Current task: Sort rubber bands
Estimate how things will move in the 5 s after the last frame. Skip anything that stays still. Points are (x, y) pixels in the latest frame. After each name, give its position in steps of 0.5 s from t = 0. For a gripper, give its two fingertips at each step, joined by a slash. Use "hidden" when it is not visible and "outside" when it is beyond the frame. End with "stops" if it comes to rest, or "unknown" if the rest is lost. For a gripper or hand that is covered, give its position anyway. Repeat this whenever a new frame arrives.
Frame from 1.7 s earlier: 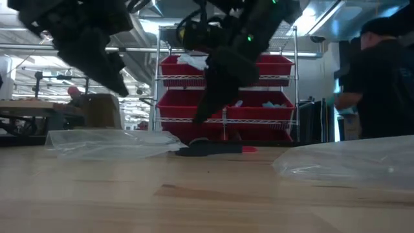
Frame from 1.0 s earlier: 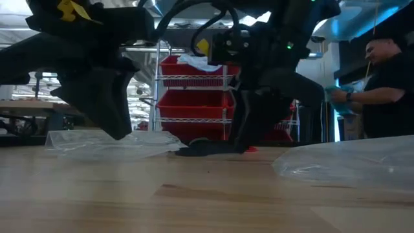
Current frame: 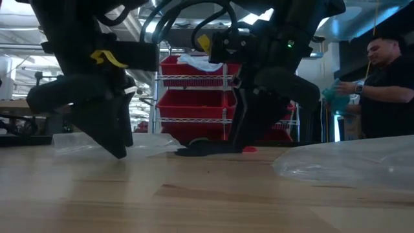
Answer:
small clear zip bag: (115, 146) (129, 124) (142, 103) (160, 96) (166, 96) (167, 96) (171, 95) (168, 95) (151, 87) (136, 84) (142, 92)
robot's left gripper: (131, 148)/(125, 157) (128, 149)/(128, 149) (148, 62)/(148, 62) (165, 47)/(165, 47) (167, 51)/(167, 51) (169, 52)/(169, 52) (174, 53)/(174, 53) (172, 53)/(172, 53) (172, 51)/(172, 51) (171, 52)/(171, 52) (169, 46)/(169, 46)
robot's right gripper: (239, 149)/(234, 141) (239, 146)/(234, 138) (189, 29)/(185, 32) (177, 42)/(175, 39) (175, 43)/(173, 37) (182, 57)/(179, 51) (178, 49)/(176, 44) (178, 46)/(176, 39) (177, 77)/(174, 69) (174, 75)/(172, 63) (175, 86)/(171, 74)

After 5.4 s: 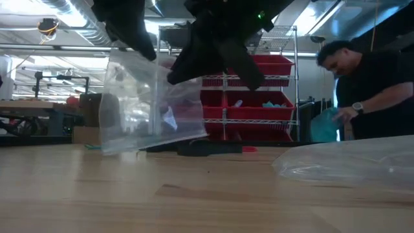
small clear zip bag: (151, 102) (160, 100) (171, 82) (150, 108) (145, 113) (141, 112) (129, 115) (123, 116) (111, 120) (111, 120) (117, 119)
robot's left gripper: (155, 60)/(155, 60) (160, 59)/(160, 59) (171, 42)/(171, 42) (138, 79)/(138, 79) (145, 76)/(145, 76) (144, 76)/(144, 76) (129, 83)/(129, 83) (123, 86)/(123, 86) (117, 92)/(117, 92) stops
robot's right gripper: (171, 80)/(170, 79) (168, 83)/(168, 83) (154, 55)/(155, 54) (149, 92)/(149, 92) (147, 87)/(149, 87) (182, 15)/(182, 24) (227, 102)/(223, 100) (225, 128)/(221, 126) (215, 145)/(200, 136) (212, 159)/(198, 151) (215, 162)/(211, 160)

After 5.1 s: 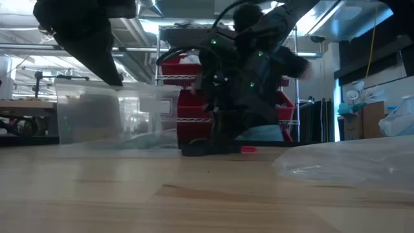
small clear zip bag: (118, 119) (122, 118) (126, 117) (130, 116) (131, 116) (134, 114) (139, 112) (144, 106) (151, 102) (156, 99) (150, 95)
black rubber band: (210, 149) (226, 142) (233, 145) (239, 149) (242, 150) (228, 99) (205, 30) (180, 20) (175, 22) (175, 38) (168, 56)
robot's left gripper: (122, 89)/(122, 89) (125, 87)/(125, 87) (130, 83)/(130, 83) (132, 82)/(132, 82) (132, 82)/(132, 82) (132, 82)/(132, 82) (140, 75)/(140, 75) (147, 63)/(147, 63) (153, 55)/(153, 55) (155, 59)/(155, 59) (164, 55)/(164, 55)
robot's right gripper: (216, 160)/(216, 160) (250, 129)/(250, 129) (244, 124)/(243, 123) (257, 162)/(247, 153) (254, 186)/(252, 184) (244, 142)/(244, 142) outside outside (147, 1)/(147, 1) (154, 35)/(154, 35) (162, 64)/(162, 64)

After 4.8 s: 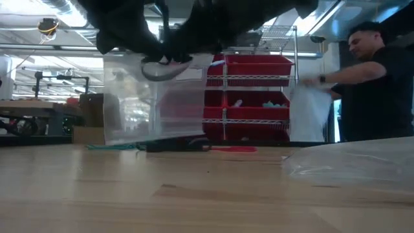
small clear zip bag: (155, 97) (142, 91) (116, 73) (110, 72) (120, 107) (126, 112) (128, 113) (116, 109) (99, 110) stops
black rubber band: (169, 53) (167, 60) (142, 57) (133, 69) (140, 99) (129, 104) (123, 107) (108, 106) (90, 106) stops
black rubber band: (188, 144) (188, 144) (188, 144) (188, 144) (188, 144) (188, 144) (188, 144) (188, 144) (188, 144) (209, 145) (235, 149)
wide black rubber band: (176, 147) (176, 147) (176, 147) (176, 147) (176, 147) (176, 147) (176, 147) (176, 147) (176, 147) (187, 147) (191, 147)
robot's left gripper: (161, 58)/(161, 58) (171, 45)/(171, 45) (168, 41)/(168, 41) (158, 46)/(158, 46) (152, 71)/(152, 71) (142, 79)/(142, 79) (136, 79)/(136, 79) (127, 76)/(127, 76) (105, 74)/(105, 74) (107, 73)/(107, 73) (110, 70)/(110, 70)
robot's right gripper: (160, 55)/(160, 55) (168, 73)/(168, 73) (148, 60)/(148, 60) (143, 68)/(147, 73) (147, 79)/(155, 89) (180, 49)/(183, 61) (202, 83)/(200, 79) (202, 97)/(202, 92) (199, 133)/(199, 129) (225, 152)/(225, 152) (297, 162)/(295, 162)

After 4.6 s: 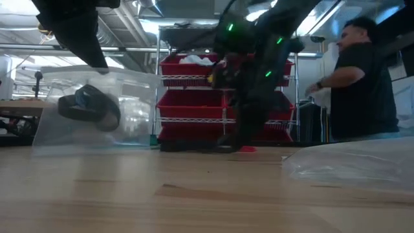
small clear zip bag: (97, 109) (99, 108) (102, 107) (105, 107) (120, 103) (138, 95) (149, 88) (154, 83) (139, 85) (140, 82) (145, 86)
black rubber band: (89, 108) (93, 108) (96, 109) (101, 110) (117, 107) (135, 100) (146, 93) (151, 90) (138, 92) (141, 89) (145, 94)
black rubber band: (215, 145) (240, 150) (265, 154) (265, 154) (252, 115) (221, 47) (190, 23) (173, 13) (173, 44) (168, 65) (168, 69)
large clear plastic bag: (356, 163) (361, 164) (366, 164) stops
robot's left gripper: (107, 73)/(107, 73) (112, 69)/(112, 69) (112, 67)/(112, 67) (113, 67)/(113, 67) (127, 61)/(127, 61) (139, 55)/(139, 55) (152, 40)/(152, 40) (152, 40)/(152, 40) (151, 42)/(151, 42) (156, 37)/(156, 37) (155, 51)/(155, 51)
robot's right gripper: (236, 150)/(236, 150) (313, 162)/(310, 161) (264, 134)/(264, 133) (256, 166)/(257, 164) (249, 145)/(249, 145) outside outside outside (148, 38)/(148, 38) (162, 70)/(162, 70) (158, 60)/(158, 60)

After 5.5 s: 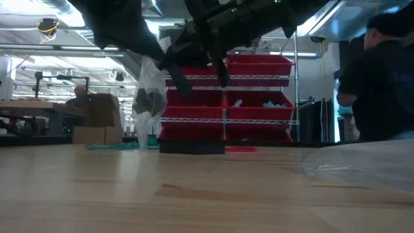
small clear zip bag: (151, 93) (152, 92) (149, 92) (156, 96) (158, 87) (156, 91) (157, 99) (152, 100) stops
black rubber band: (149, 102) (151, 101) (146, 97) (158, 106) (155, 92) (154, 96) (158, 106) (151, 111) stops
black rubber band: (170, 69) (171, 69) (177, 76) (193, 72) (192, 66) (189, 125) (199, 149) stops
robot's left gripper: (162, 58)/(162, 58) (163, 58)/(163, 58) (162, 57)/(162, 57) (171, 52)/(171, 52) (171, 43)/(171, 43) (171, 48)/(171, 48) (164, 55)/(164, 55) (157, 58)/(157, 58) stops
robot's right gripper: (159, 63)/(159, 63) (158, 60)/(161, 64) (153, 53)/(163, 68) (157, 54)/(166, 69) (164, 43)/(170, 56) (165, 46)/(171, 56) (199, 62)/(202, 69) (220, 133)/(219, 133) (199, 165)/(203, 161) (199, 137)/(204, 139) (200, 162)/(206, 159)

